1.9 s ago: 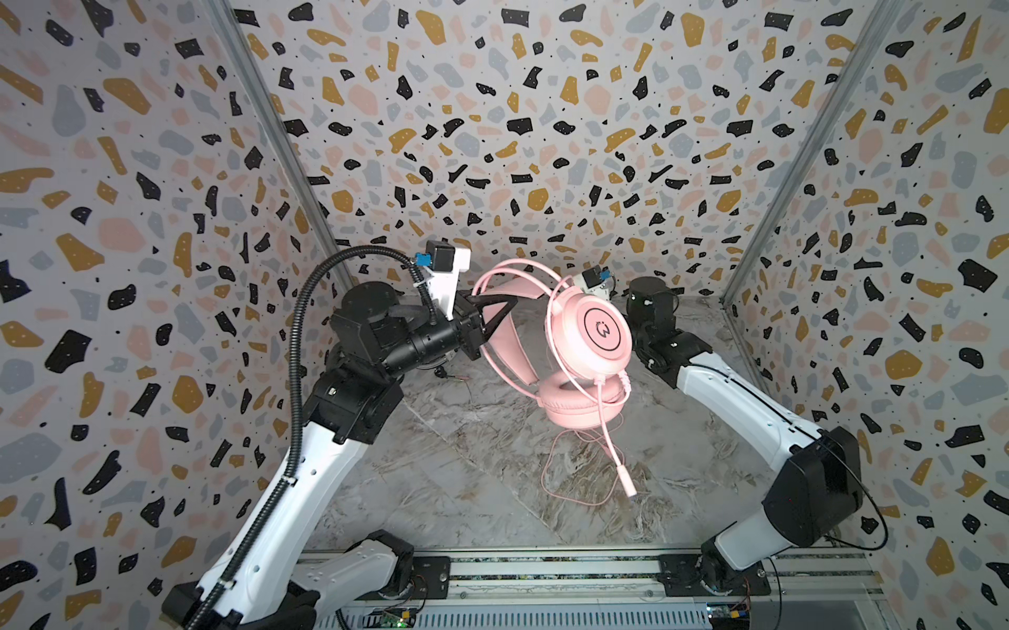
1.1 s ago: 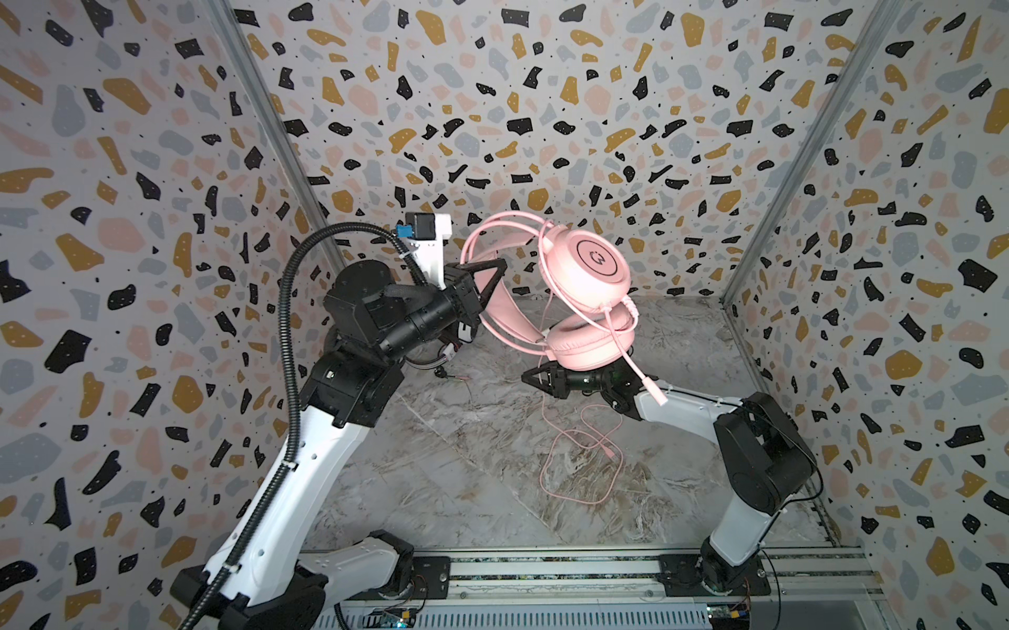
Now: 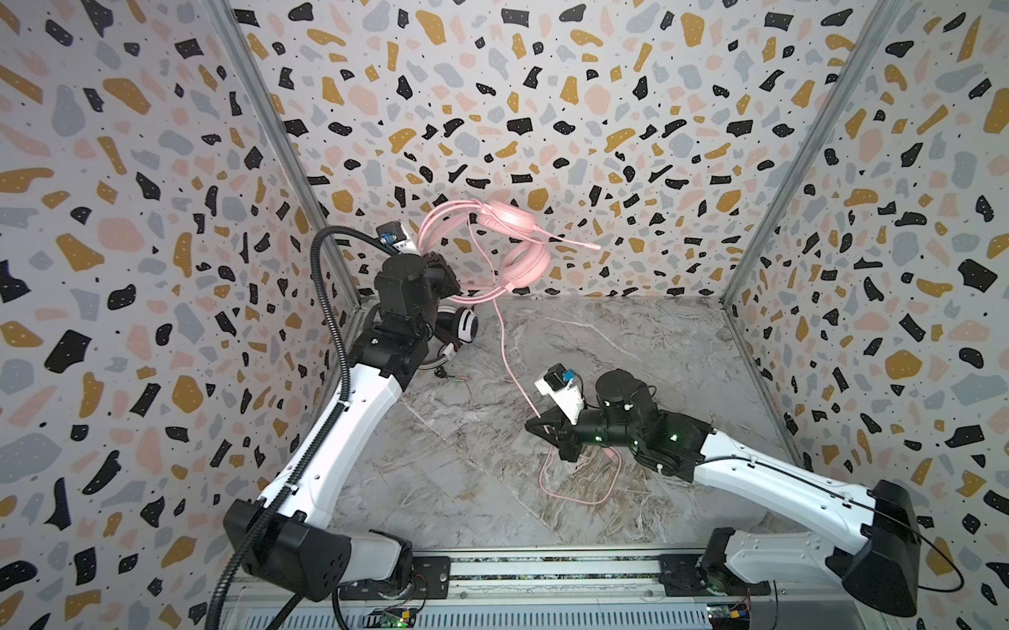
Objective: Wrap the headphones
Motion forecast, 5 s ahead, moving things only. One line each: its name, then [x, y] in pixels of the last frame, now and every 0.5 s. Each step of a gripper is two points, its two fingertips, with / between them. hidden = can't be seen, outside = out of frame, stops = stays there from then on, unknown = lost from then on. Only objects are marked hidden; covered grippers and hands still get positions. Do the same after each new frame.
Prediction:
pink headphones with cable: [489, 252] [456, 261] [482, 300] [519, 356] [551, 384] [582, 413] [602, 428] [596, 417] [593, 408] [597, 406] [605, 405]
robot's left gripper: [431, 255]/[433, 254] [401, 267]/[403, 266] [426, 295]/[428, 294] [456, 339]/[459, 339] [499, 379]/[501, 380] [538, 387]/[540, 389] [572, 391]/[574, 393] [559, 384]/[561, 386] [547, 379]/[550, 380] [559, 387]/[561, 388] [576, 384]/[577, 385]
robot's right gripper: [525, 425]/[526, 424] [546, 406]/[547, 406] [565, 380]/[566, 379] [599, 312]/[600, 312] [577, 321]/[578, 320] [573, 320]/[574, 320] [584, 315]/[584, 315] [619, 315]/[620, 315] [641, 320]/[641, 320] [624, 319]/[624, 318] [612, 323]/[613, 321]

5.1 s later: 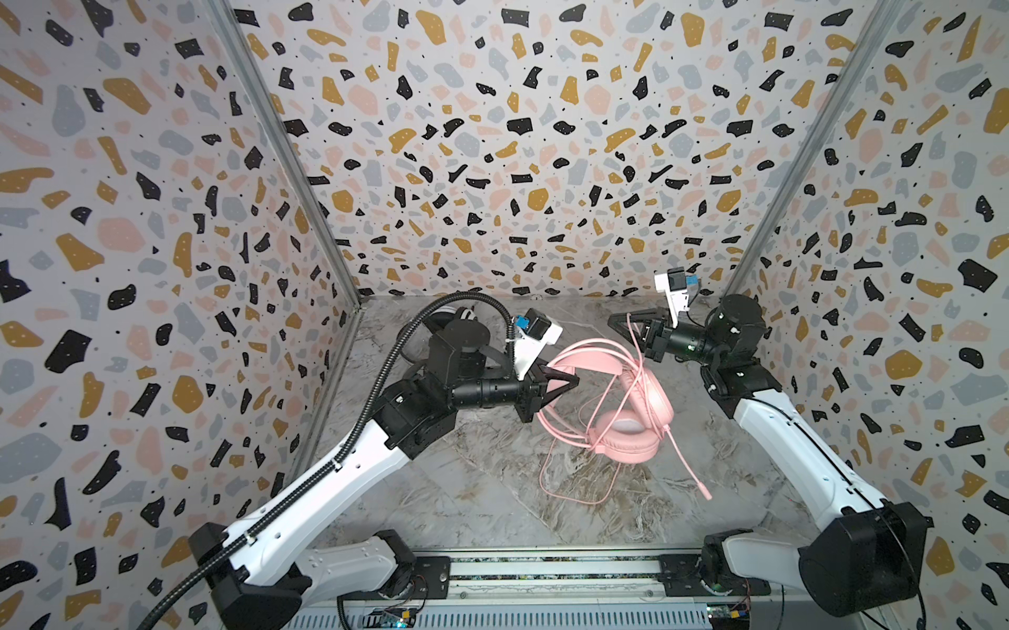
pink headphones with cable: [609, 405] [634, 387] [635, 337] [618, 291] [583, 269] [568, 305] [548, 329] [550, 346] [550, 346] [542, 344] [538, 337]
robot's left gripper: [578, 381]/[579, 382] [592, 362]/[593, 364] [588, 319]/[589, 320] [568, 281]/[570, 283] [536, 262]/[538, 262] [515, 283]/[518, 283] [498, 309]/[500, 309] [512, 324]/[514, 325] [509, 329]/[511, 330] [488, 324]/[491, 325] [478, 320]/[480, 320]
robot's right gripper: [611, 324]/[612, 322] [599, 329]/[599, 326] [579, 353]/[578, 349] [575, 373]/[575, 372] [574, 387]/[574, 386] [579, 366]/[579, 366] [574, 371]/[574, 371] [536, 383]/[537, 382] [566, 366]/[567, 365] [572, 360]/[573, 359] [579, 355]/[579, 355]

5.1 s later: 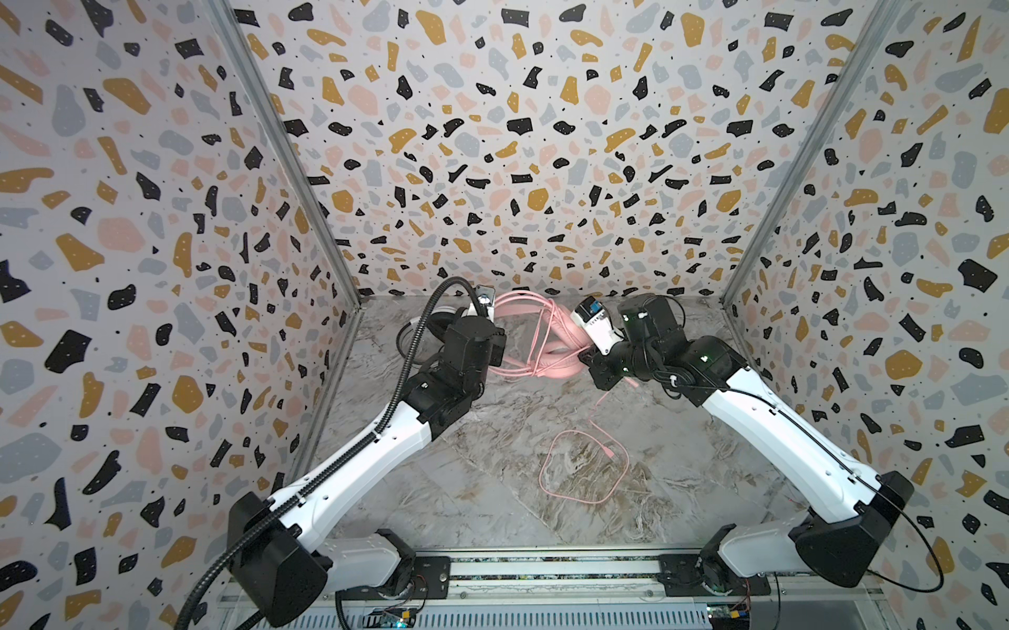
pink headphones with cable: [538, 335] [534, 329] [530, 331] [523, 369] [545, 389] [568, 375] [591, 353] [613, 332] [605, 295] [562, 265] [535, 277]
robot's left gripper: [478, 319]/[480, 320] [472, 314]/[475, 315] [468, 314]/[471, 315] [458, 345]/[461, 345] [509, 361]/[511, 362] [529, 367]/[531, 368] [555, 351]/[556, 353] [563, 306]/[565, 308] [541, 269]/[543, 271] [499, 251]/[501, 251] [473, 262]/[476, 262]
robot's right gripper: [581, 353]/[581, 353] [586, 347]/[586, 347] [601, 342]/[602, 341] [625, 302]/[627, 302] [607, 271]/[608, 271] [615, 272]/[616, 272] [587, 291]/[588, 290] [571, 315]/[572, 312] [556, 345]/[556, 342] [551, 392]/[551, 391] [555, 401]/[555, 401]

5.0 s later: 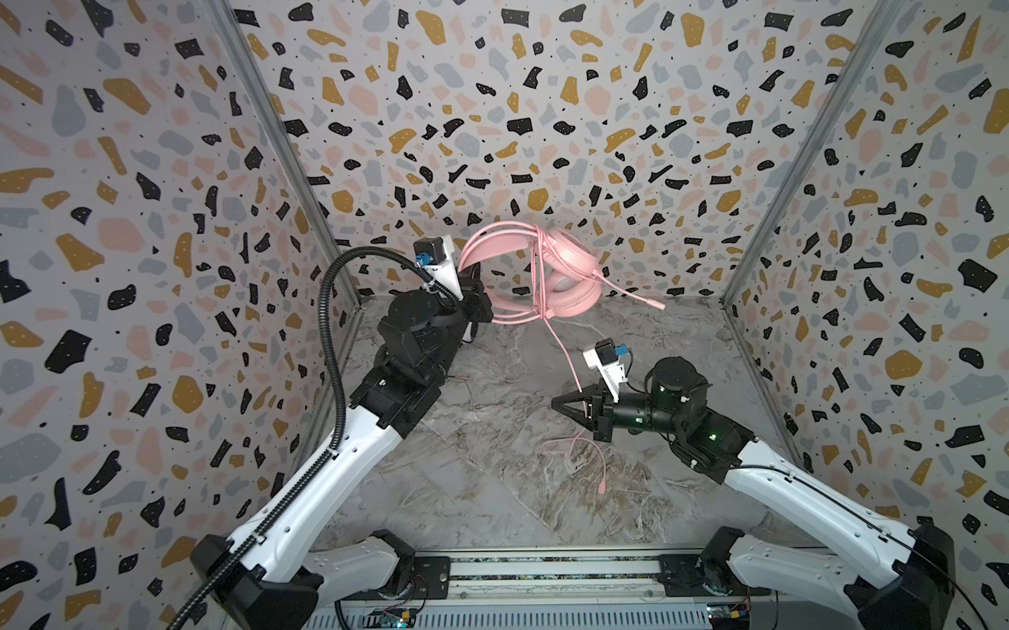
pink headphones with cable: [534, 274] [536, 323] [538, 331] [533, 318] [526, 307] [526, 307] [534, 325] [539, 345] [542, 359] [548, 375] [555, 390]
robot's left gripper: [473, 260]/[476, 260] [476, 303]/[478, 303] [479, 316]/[481, 316] [469, 308]/[472, 308] [463, 298]/[466, 298] [468, 293]/[470, 293] [489, 310]/[491, 310] [492, 322]/[495, 323] [490, 334]/[492, 335] [496, 341]/[499, 342] [515, 357]/[518, 358]
robot's right gripper: [554, 404]/[554, 403] [575, 371]/[575, 371] [590, 346]/[590, 346] [593, 327]/[594, 327] [586, 349]/[587, 348] [536, 384]/[536, 383] [557, 345]/[558, 344] [568, 325]/[569, 324] [588, 294]/[589, 293] [607, 255]/[609, 253] [620, 239]/[623, 238]

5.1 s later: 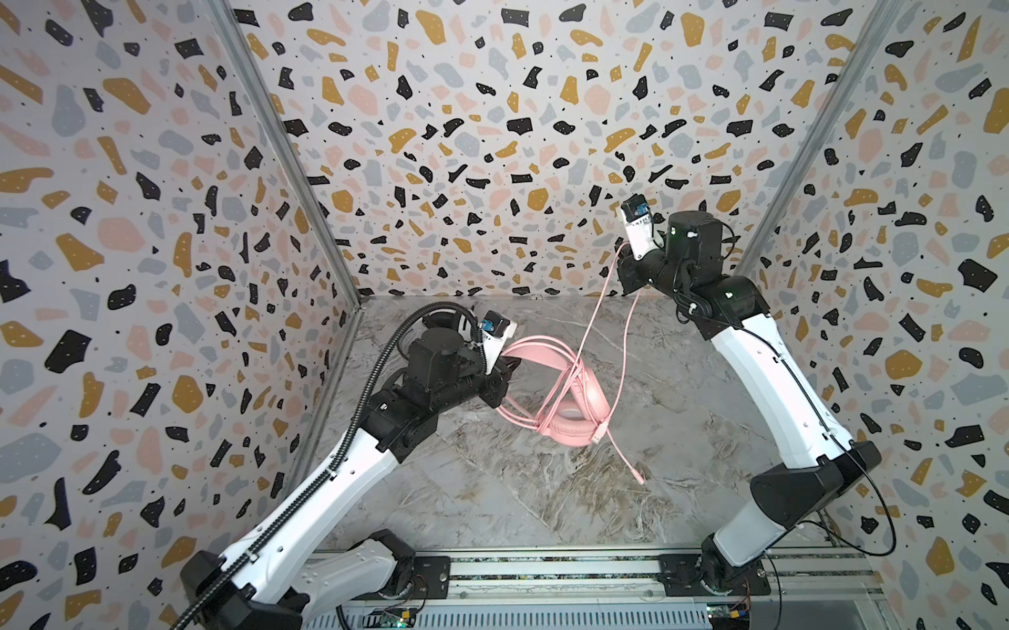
pink headphones with cable: [557, 394] [571, 369] [585, 345] [571, 291] [558, 241] [536, 256] [527, 278] [537, 312] [538, 334] stops
robot's left gripper: [519, 359]/[521, 361] [537, 354]/[538, 356] [528, 312]/[530, 313] [505, 265]/[507, 266] [489, 233]/[492, 233] [472, 253]/[475, 252] [457, 258]/[459, 258] [490, 299]/[492, 299] [488, 322]/[491, 322] stops
robot's right gripper: [618, 247]/[621, 246] [592, 279]/[594, 278] [562, 319]/[564, 318] [547, 351]/[548, 350] [538, 380]/[539, 379] [552, 391]/[552, 391] [567, 381]/[568, 380] [563, 333]/[564, 332] [578, 331]/[579, 330] [587, 314]/[588, 313] [579, 294]/[580, 293]

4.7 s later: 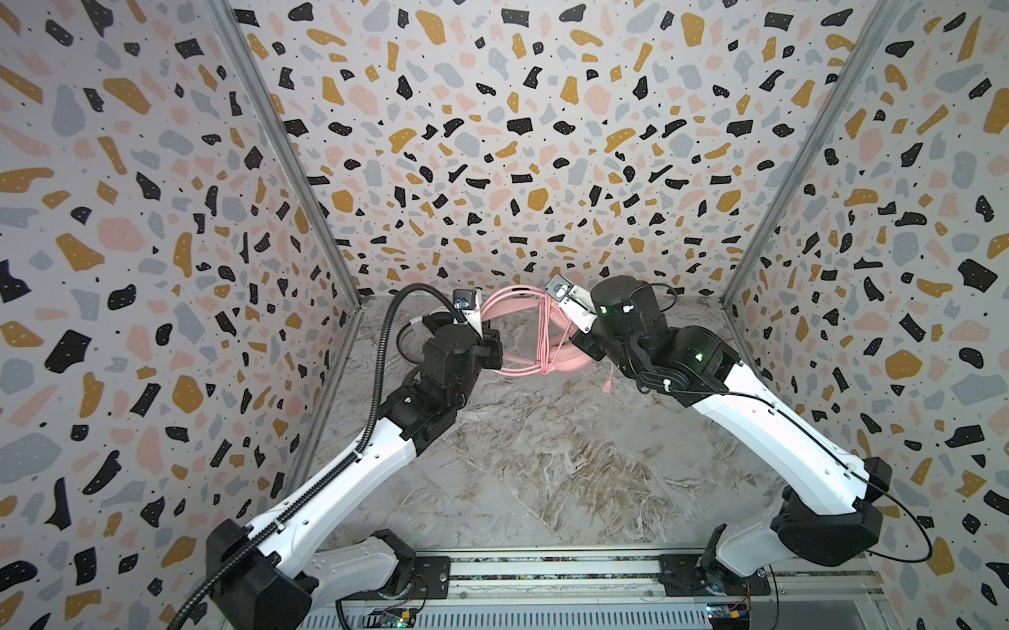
pink headphones with cable: [536, 332] [535, 340] [535, 347] [537, 354] [557, 364] [568, 370] [576, 362] [587, 363] [596, 374] [602, 356] [603, 336]
robot's left gripper: [487, 323]/[489, 323] [487, 324]/[490, 324] [485, 320]/[488, 320] [480, 341]/[483, 341] [517, 351]/[520, 352] [531, 361]/[533, 362] [551, 364]/[553, 365] [562, 364]/[563, 365] [567, 370]/[568, 371] [570, 350]/[571, 352] [556, 330]/[558, 331]
robot's right gripper: [585, 302]/[586, 301] [582, 298]/[583, 297] [609, 299]/[610, 297] [628, 274]/[630, 273] [580, 263]/[582, 262] [591, 276]/[593, 276] [587, 264]/[589, 263] [564, 271]/[568, 268] [563, 292]/[572, 285] [560, 331]/[565, 326] [575, 332]/[578, 328]

